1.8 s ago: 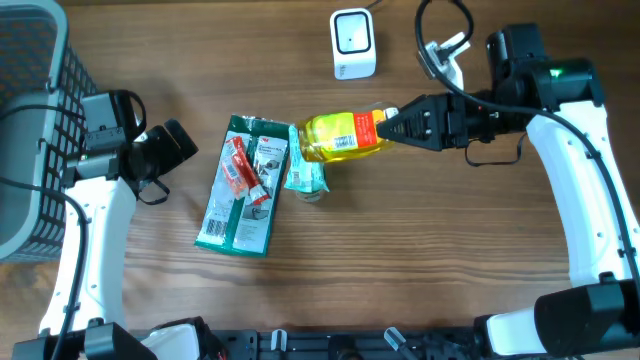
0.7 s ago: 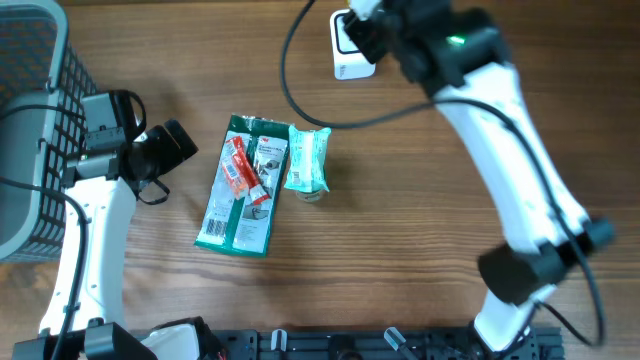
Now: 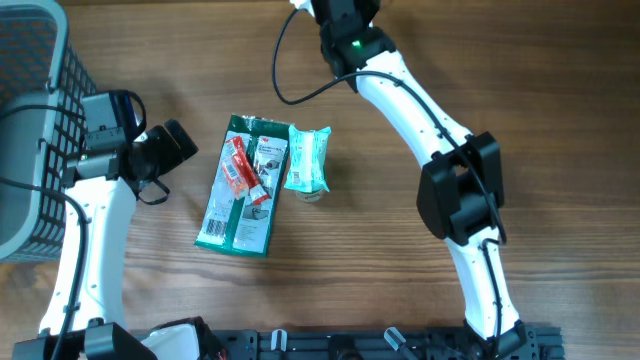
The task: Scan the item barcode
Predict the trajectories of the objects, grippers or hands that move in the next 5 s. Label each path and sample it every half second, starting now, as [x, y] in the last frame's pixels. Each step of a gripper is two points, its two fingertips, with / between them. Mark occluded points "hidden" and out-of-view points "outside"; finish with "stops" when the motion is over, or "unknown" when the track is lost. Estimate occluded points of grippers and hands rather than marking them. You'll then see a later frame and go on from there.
yellow oil bottle: hidden [364, 8] [368, 14] [364, 13] [446, 66] [515, 118] [527, 134] stops
teal wipes packet: [307, 159] [307, 159] [307, 159] [307, 159] [307, 159] [307, 159] [307, 159] [307, 159] [307, 159] [329, 165] [356, 173]
robot's right gripper: [349, 10]/outside [347, 27]/[357, 10] [352, 36]/[362, 20] [343, 29]/[354, 13] [446, 15]/[469, 2] [520, 128]/[540, 134] [517, 114]/[564, 130] [396, 98]/[426, 99] [306, 160]/[329, 153] [316, 160]/[317, 160] [370, 157]/[372, 156]

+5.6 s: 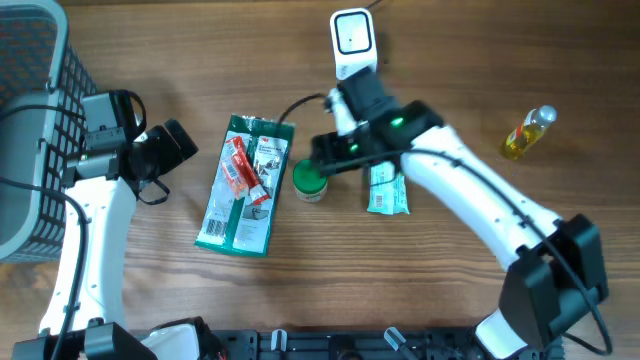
jar with green lid: [310, 182] [316, 182] [322, 183] [329, 182] [337, 180] stops
robot's right gripper: [316, 161]/[353, 152] [285, 172]/[330, 158] [299, 183]/[326, 174] [309, 185]/[350, 158] [312, 160]/[361, 160] [318, 173]/[360, 180] [325, 187]/[360, 179] [316, 178]/[364, 178] [325, 170]/[361, 184] [323, 176]/[359, 172] [316, 178]/[362, 170]

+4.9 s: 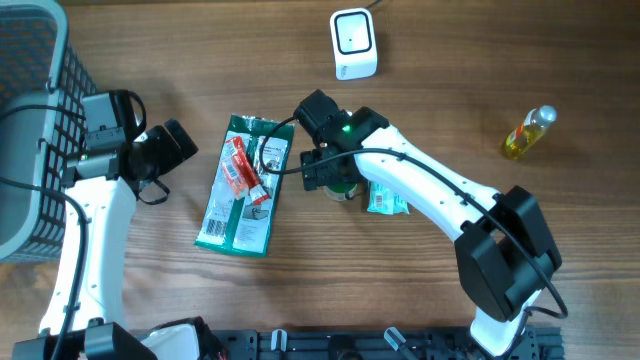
jar with green lid: [341, 181] [341, 181] [341, 181] [321, 185] [306, 182] [333, 121] hidden hidden hidden hidden hidden
robot's right gripper: [316, 178]/[363, 170] [321, 186]/[359, 180] [324, 187]/[355, 182] [303, 174]/[334, 177] [272, 179]/[298, 194] [319, 113]/[352, 107] [328, 25]/[363, 16] [335, 1]/outside [329, 8]/outside [336, 0]/outside outside

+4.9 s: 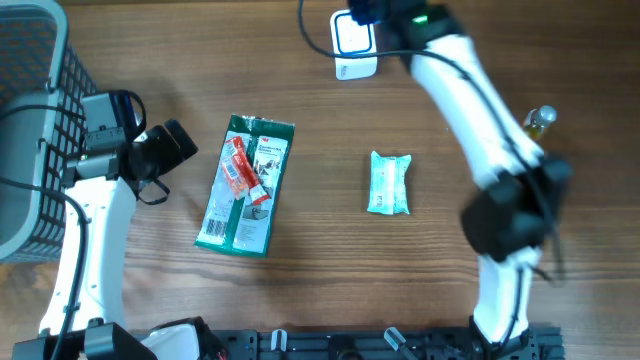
jar with green lid: hidden [470, 127] [475, 147] [482, 173] [483, 178] [483, 178] [514, 189] [521, 191] stops
robot's right gripper: outside [451, 116]/[490, 110] [453, 187]/[486, 184] [459, 179]/[509, 179] [458, 120]/[483, 121] [443, 160]/[453, 163] [485, 168]/[501, 171] [416, 151]/[430, 152] [399, 174]/[410, 174] [394, 181]/[405, 181] [388, 179]/[399, 180]

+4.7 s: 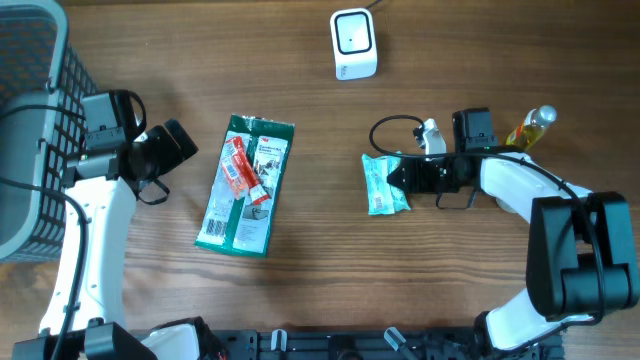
teal wipes packet: [385, 184] [385, 184] [386, 183] [386, 183] [384, 184] [380, 182] [378, 174] [378, 170] [396, 89] hidden hidden
robot's right gripper: [389, 180]/[401, 181] [387, 191]/[401, 195] [398, 182]/[400, 183] [391, 170]/[405, 172] [392, 178]/[403, 181] [385, 180]/[397, 186] [390, 173]/[391, 174] [388, 162]/[389, 161] [410, 88]/[410, 88] [348, 6]/[348, 5] outside

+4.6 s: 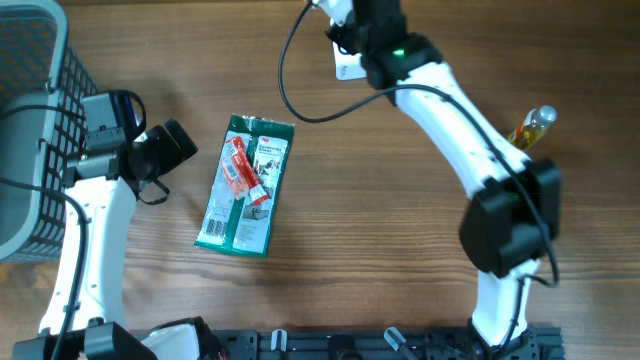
teal wipes packet: hidden hidden [336, 19] [375, 71] [424, 135] [455, 166] [462, 172] [472, 165] stops
robot's right gripper: outside outside [330, 17]/[330, 16] [326, 37]/[326, 37] [422, 103]/[422, 102] [419, 149]/[443, 144] [414, 180]/[435, 179] [438, 177]/[458, 176] [260, 170]/[283, 157] [227, 181]/[246, 168] [254, 167]/[260, 164]

